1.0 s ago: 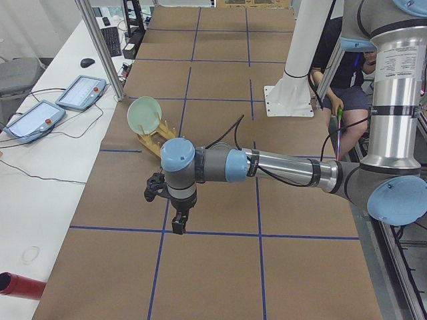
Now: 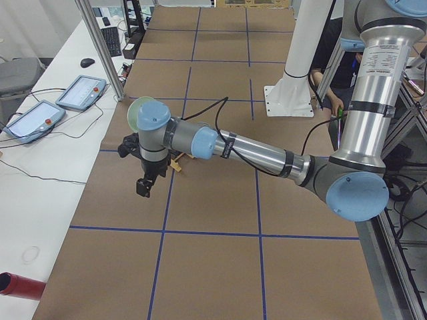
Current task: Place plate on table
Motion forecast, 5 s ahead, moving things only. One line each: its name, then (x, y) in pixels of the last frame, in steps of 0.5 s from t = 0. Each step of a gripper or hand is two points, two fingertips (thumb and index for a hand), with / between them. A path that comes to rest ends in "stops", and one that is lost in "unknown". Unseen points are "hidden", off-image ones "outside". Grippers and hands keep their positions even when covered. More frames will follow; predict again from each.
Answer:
pale green plate: (144, 115) (144, 115) (144, 115) (144, 115) (144, 115) (145, 115) (145, 115) (140, 110) (139, 99) (148, 87) (173, 99)
black robot gripper: (139, 194)/(147, 197) (127, 147)/(132, 149) (129, 130)/(134, 130) (134, 116)/(138, 114) (136, 108)/(140, 105) (136, 108)/(140, 106) (137, 107)/(139, 106) (134, 104)/(136, 103) (131, 92)/(134, 91) (136, 69)/(139, 68) (167, 84)/(170, 83)
human hand on the right: (358, 56)/(356, 59) outside outside outside (343, 105)/(343, 112) stops

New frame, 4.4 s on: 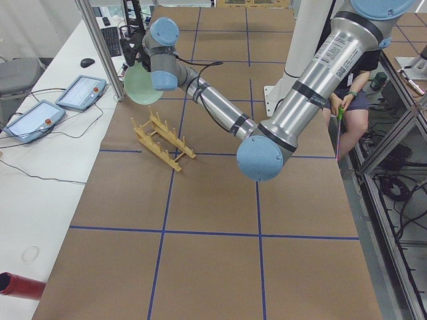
pale green plate: (143, 84) (168, 97) (193, 109) (212, 120) (213, 124) (214, 128) stops
black robot gripper: (129, 66)/(133, 65) (161, 81)/(164, 80) (192, 96)/(195, 95) (215, 107)/(217, 106) (210, 105)/(212, 105) (205, 102)/(207, 104) (176, 104)/(180, 107) (150, 129)/(157, 133) (142, 186)/(150, 188) (163, 225)/(171, 227) (174, 242)/(181, 243)

